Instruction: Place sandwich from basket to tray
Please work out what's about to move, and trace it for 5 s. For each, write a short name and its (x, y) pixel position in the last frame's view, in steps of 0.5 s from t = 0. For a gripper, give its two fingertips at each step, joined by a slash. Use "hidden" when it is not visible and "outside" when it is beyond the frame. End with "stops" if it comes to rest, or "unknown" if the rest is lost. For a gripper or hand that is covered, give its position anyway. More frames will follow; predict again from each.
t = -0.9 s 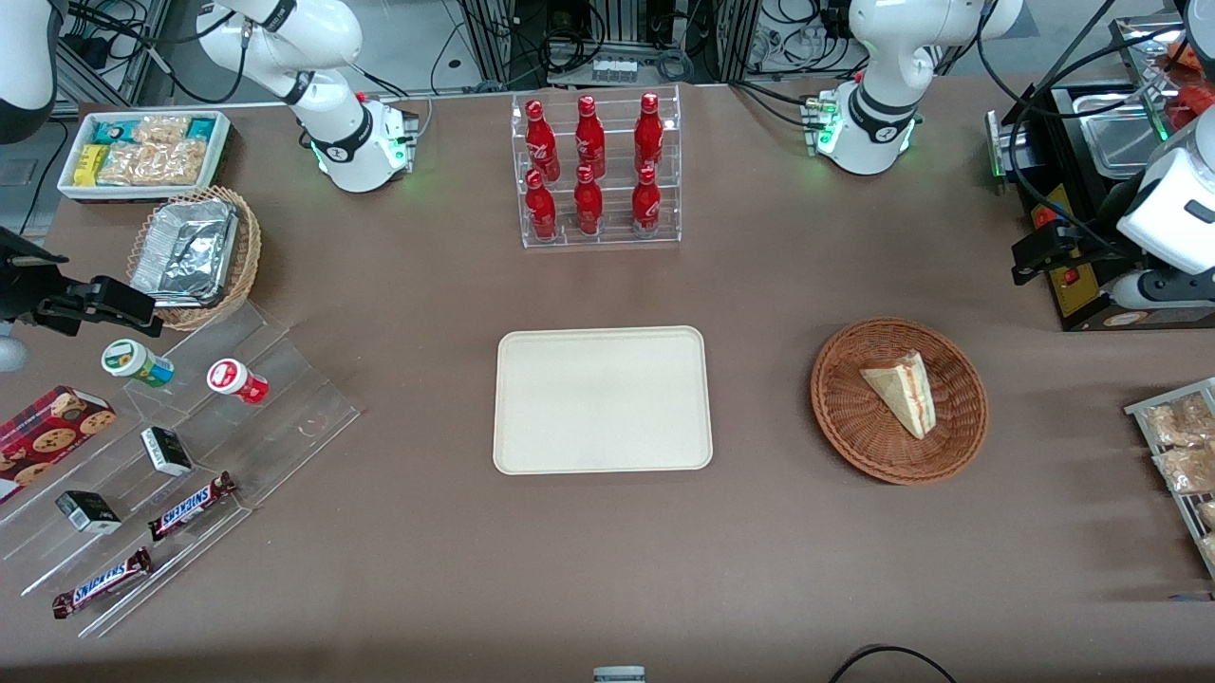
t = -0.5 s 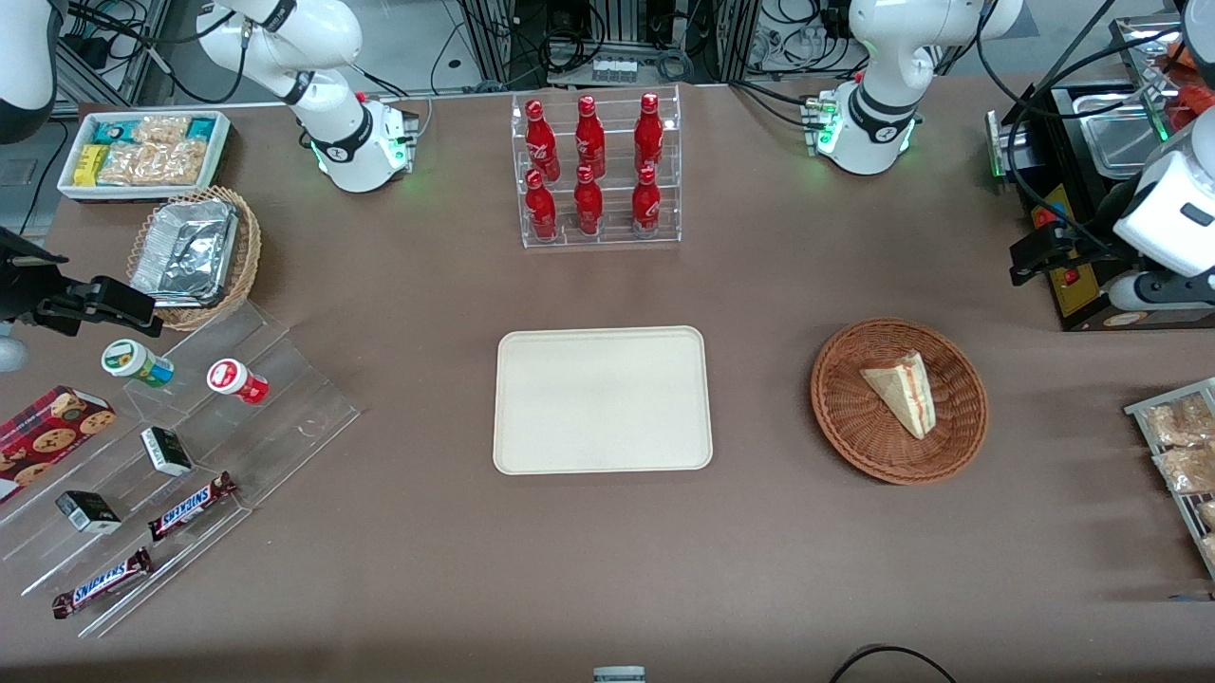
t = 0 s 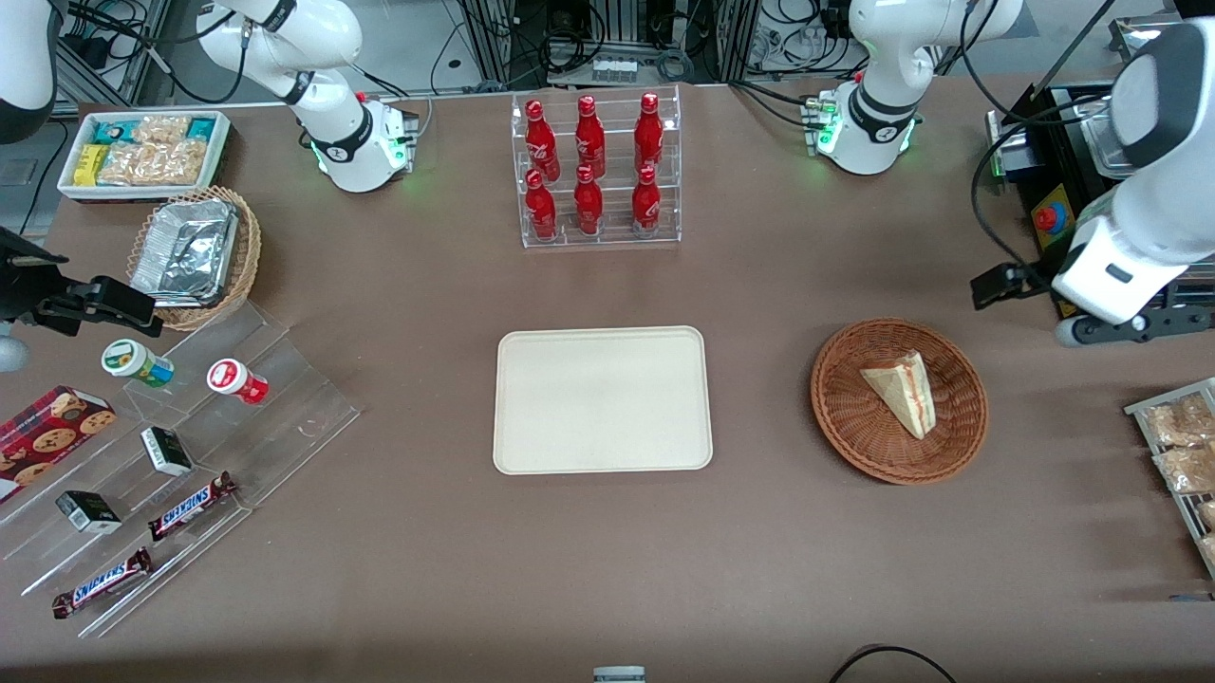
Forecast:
triangular sandwich: (904, 391) (904, 391) (904, 391) (904, 391) (904, 391) (904, 391) (907, 395) (909, 395) (816, 393) (700, 398) (662, 400)
gripper: (980, 303)/(1050, 294) (946, 347)/(1000, 323) (923, 353)/(971, 325) (907, 372)/(951, 344) (896, 387)/(938, 360) (887, 394)/(923, 367) (896, 387)/(910, 377) (921, 378)/(930, 373) (810, 368)/(821, 365) (694, 376)/(704, 375) (661, 377)/(670, 377)

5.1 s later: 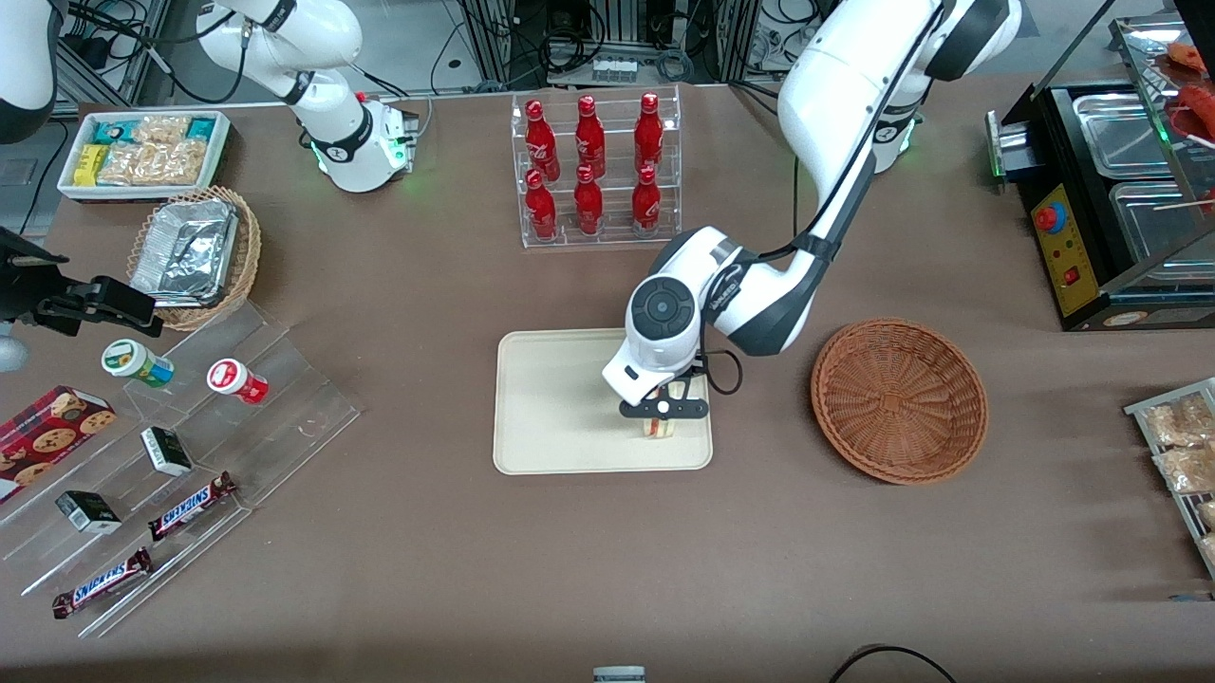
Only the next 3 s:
gripper: (660, 379)/(670, 378) (654, 388)/(663, 387) (640, 390)/(673, 389) (633, 413)/(687, 408) (679, 421)/(741, 414) (823, 415)/(891, 400) (948, 354)/(1020, 338)

